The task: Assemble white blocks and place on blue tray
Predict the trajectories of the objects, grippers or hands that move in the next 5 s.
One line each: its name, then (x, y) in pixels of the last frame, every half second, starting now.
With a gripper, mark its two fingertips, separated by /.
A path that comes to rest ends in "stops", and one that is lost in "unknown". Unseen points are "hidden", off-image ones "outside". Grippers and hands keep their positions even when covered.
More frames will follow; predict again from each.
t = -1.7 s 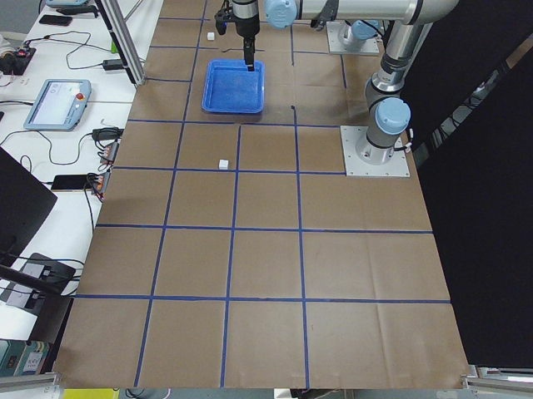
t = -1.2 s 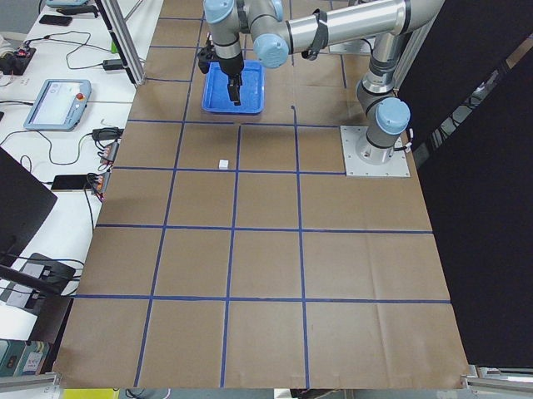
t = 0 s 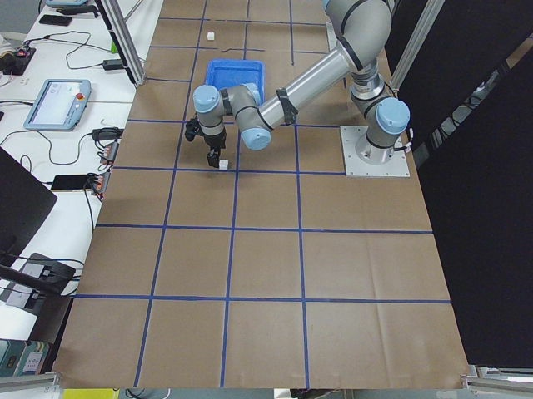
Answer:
white block: (223, 165) (223, 162) (223, 160) (222, 158) (230, 119) (235, 90) (238, 89) stops
robot's left gripper: (217, 166)/(223, 148) (222, 173)/(227, 156) (225, 169)/(227, 161) (223, 162)/(225, 155) (223, 114)/(228, 110) (235, 91)/(242, 89) (235, 88)/(242, 88) (237, 88)/(244, 88) (234, 87)/(249, 86) (233, 76)/(253, 73) (240, 63)/(261, 58)
robot's right gripper: outside outside outside (217, 4)/(199, 3) (221, 24)/(204, 22) (222, 33)/(206, 31) (223, 36)/(207, 34) (219, 37)/(209, 36) (216, 36)/(210, 35) (212, 26)/(206, 25) (220, 25)/(213, 25)

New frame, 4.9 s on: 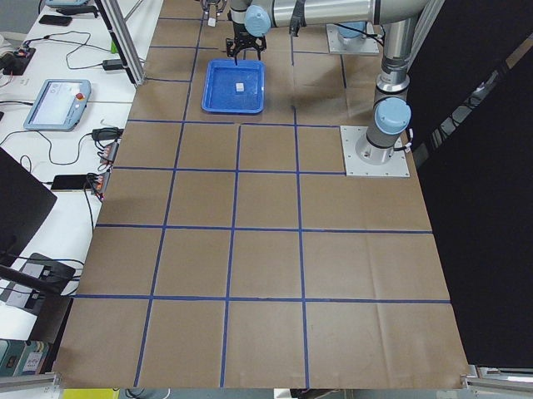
white block: (212, 22) (220, 40) (229, 58) (234, 68) (237, 75) (240, 82) stops
robot's left gripper: (238, 65)/(259, 61) (247, 57)/(268, 50) (254, 60)/(272, 49) (258, 67)/(269, 53) (277, 62)/(283, 47) (280, 63)/(285, 49) (280, 62)/(284, 48) (273, 62)/(278, 48) (271, 58)/(276, 44) (266, 60)/(270, 44) (246, 77)/(248, 61)
robot's right gripper: (217, 24)/(211, 23) (231, 37)/(224, 37) (236, 57)/(229, 58) (243, 74)/(236, 74) (245, 80)/(237, 80) stops

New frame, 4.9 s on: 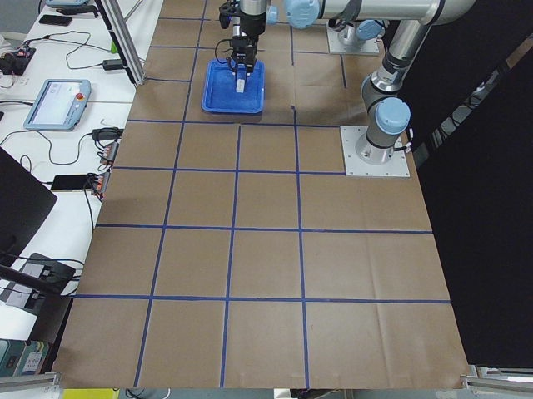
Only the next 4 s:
robot's left gripper: (250, 73)/(252, 57) (241, 74)/(239, 58) (250, 63)/(249, 47) stops
robot's right gripper: (247, 83)/(238, 82) (247, 83)/(238, 83) (248, 83)/(238, 83) (248, 84)/(238, 83) (248, 78)/(232, 77) (244, 64)/(227, 61) (245, 40)/(233, 34) (245, 9)/outside outside

